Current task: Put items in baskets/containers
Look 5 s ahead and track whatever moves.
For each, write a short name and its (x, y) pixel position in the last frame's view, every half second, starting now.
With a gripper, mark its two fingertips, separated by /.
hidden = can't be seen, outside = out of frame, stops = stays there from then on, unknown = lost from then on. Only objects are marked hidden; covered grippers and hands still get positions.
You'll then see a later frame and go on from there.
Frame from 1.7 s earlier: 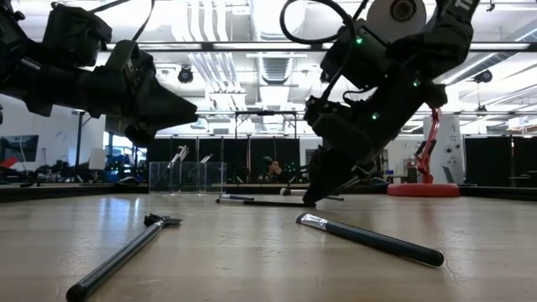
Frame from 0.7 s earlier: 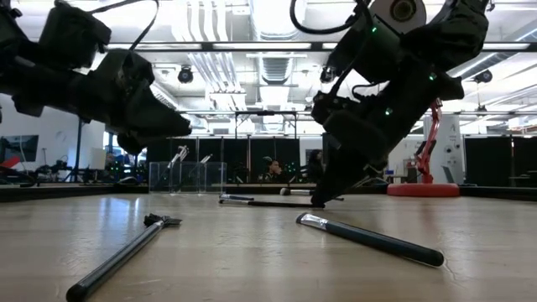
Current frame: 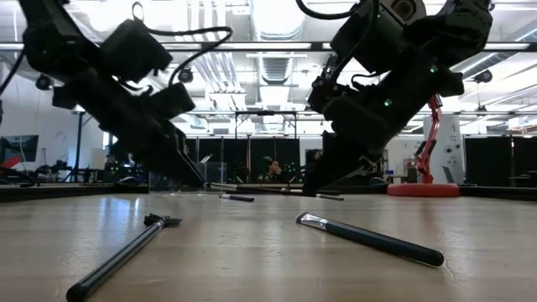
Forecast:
slim black makeup brush: (259, 190) (256, 187) (254, 181) (254, 167) (254, 154) (255, 137) (264, 88) (246, 22) (236, 9) (240, 13) (219, 46)
robot's left gripper: (200, 182)/(198, 183) (206, 185)/(202, 188) (199, 191)/(199, 192) (206, 170)/(206, 170) (218, 151)/(218, 151) (218, 124)/(216, 123) (205, 62)/(201, 56) (207, 14)/(203, 2) outside outside (222, 26)/(222, 26)
robot's right gripper: (305, 192)/(305, 192) (303, 190)/(303, 190) (299, 185)/(299, 185) (277, 142)/(280, 145) (288, 163)/(290, 162) (287, 165)/(287, 165) (270, 131)/(270, 131) (240, 55)/(240, 55) (233, 48)/(233, 48) (235, 56)/(236, 58) (252, 112)/(257, 114)

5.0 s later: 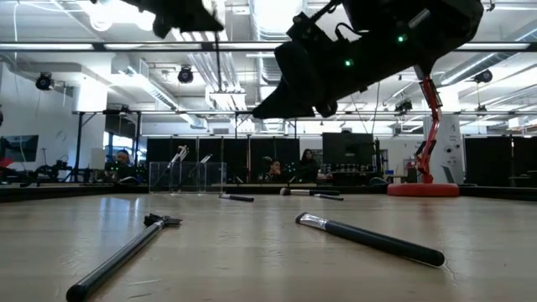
slim black makeup brush: (217, 48) (202, 97) (196, 127) (196, 145) (196, 162) (196, 169) stops
fine-tipped black makeup brush: (329, 197) (329, 197) (329, 197) (329, 197) (329, 197) (329, 197) (329, 197) (329, 197) (329, 197) (334, 197) (339, 184)
robot's left gripper: (220, 32)/(221, 31) (195, 101)/(196, 101) (200, 139)/(200, 139) (192, 146)/(193, 146) (188, 143)/(194, 143) (195, 110)/(196, 109) (194, 96)/(194, 96) (185, 112)/(185, 112) (184, 113)/(184, 113) stops
robot's right gripper: (254, 115)/(258, 116) (258, 118)/(258, 118) (258, 118)/(258, 118) (258, 118)/(258, 118) (258, 118)/(258, 118) (269, 123)/(270, 123) (313, 170)/(313, 170) (318, 178)/(325, 178) (316, 185)/(324, 186) (316, 203)/(318, 203) (319, 179)/(319, 179)

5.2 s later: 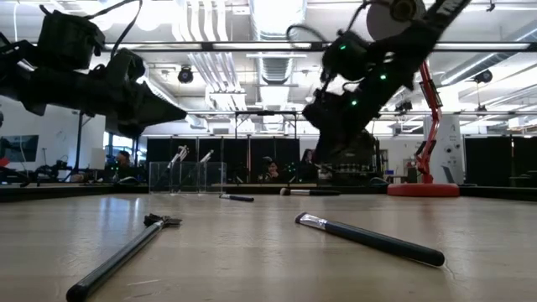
fine-tipped black makeup brush: (339, 174) (296, 117) (252, 63) (244, 61) (243, 68) (242, 77) (226, 95) (210, 110) (200, 122) (197, 152) (196, 161)
robot's left gripper: (184, 114)/(184, 114) (195, 88)/(195, 86) (226, 49)/(222, 39) (241, 36)/(238, 26) (243, 23)/(243, 21) (245, 58)/(245, 58) (237, 70)/(237, 69) (209, 102)/(209, 102) (201, 120)/(201, 120) (198, 145)/(199, 145) (192, 143)/(195, 143)
robot's right gripper: (312, 163)/(313, 163) (276, 88)/(277, 88) (243, 22)/(243, 22) (235, 6)/(236, 6) (236, 5)/(236, 6) (251, 16)/(251, 17) (290, 71)/(290, 71) (314, 81)/(314, 81) stops

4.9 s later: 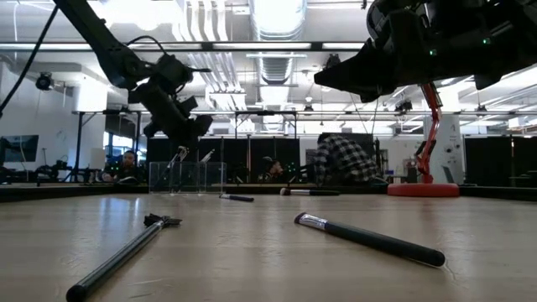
fine-tipped black makeup brush: (197, 158) (193, 169) stops
robot's left gripper: (194, 147)/(196, 147) (191, 129)/(194, 129) (198, 117)/(198, 117) (194, 139)/(194, 139) (229, 168)/(229, 168) (225, 192)/(225, 192) (207, 194)/(207, 194) (205, 186)/(205, 186) (208, 190)/(208, 190) (207, 200)/(206, 200) (204, 201)/(204, 201)
robot's right gripper: (313, 80)/(313, 80) (313, 80)/(313, 80) (314, 82)/(314, 82) (296, 104)/(296, 104) (296, 118)/(296, 118) stops

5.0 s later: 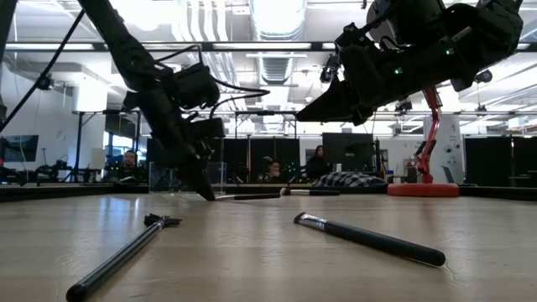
black brush with long silver ferrule: (245, 197) (244, 195) (235, 200) (234, 200) (235, 200) (240, 183) (246, 161) (249, 152) (250, 150) (251, 148) (251, 75)
robot's left gripper: (204, 201)/(204, 201) (202, 182)/(202, 182) (192, 184)/(191, 184) (190, 193)/(188, 193) (187, 204)/(186, 205) (194, 186)/(194, 186) (208, 161)/(208, 161) (207, 158)/(207, 158) (208, 153)/(208, 153) (214, 114)/(213, 114) (199, 48)/(197, 44)
robot's right gripper: (297, 119)/(297, 119) (297, 120)/(297, 120) (297, 120)/(297, 120) (297, 120)/(297, 120) (297, 120)/(297, 120) (298, 123)/(298, 124) (286, 139)/(290, 140) (271, 160)/(274, 158) (278, 165)/(278, 165) (279, 167)/(279, 167) (264, 99)/(264, 100)

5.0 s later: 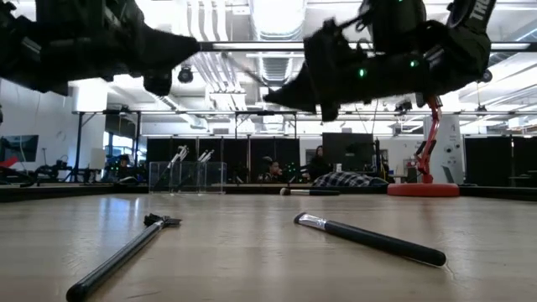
black brush with long silver ferrule: (251, 75) (234, 9) (232, 4) (227, 3) (230, 32) (222, 80) (215, 125) (218, 145) (218, 161) (216, 171) (216, 171)
robot's left gripper: (199, 48)/(197, 44) (207, 19)/(205, 14) outside outside outside (229, 71)/(229, 71) (219, 129)/(220, 128) (218, 149)/(219, 149) (220, 151)/(223, 150) (219, 124)/(221, 124) (208, 98)/(208, 98)
robot's right gripper: (264, 99)/(264, 100) (247, 41)/(247, 42) (242, 34)/(242, 35) (236, 34)/(237, 35) (241, 53)/(247, 58) (263, 117)/(268, 117) (265, 117)/(265, 117) (266, 119)/(266, 119) (266, 119)/(266, 119) (270, 123)/(270, 123) (294, 138)/(294, 138)

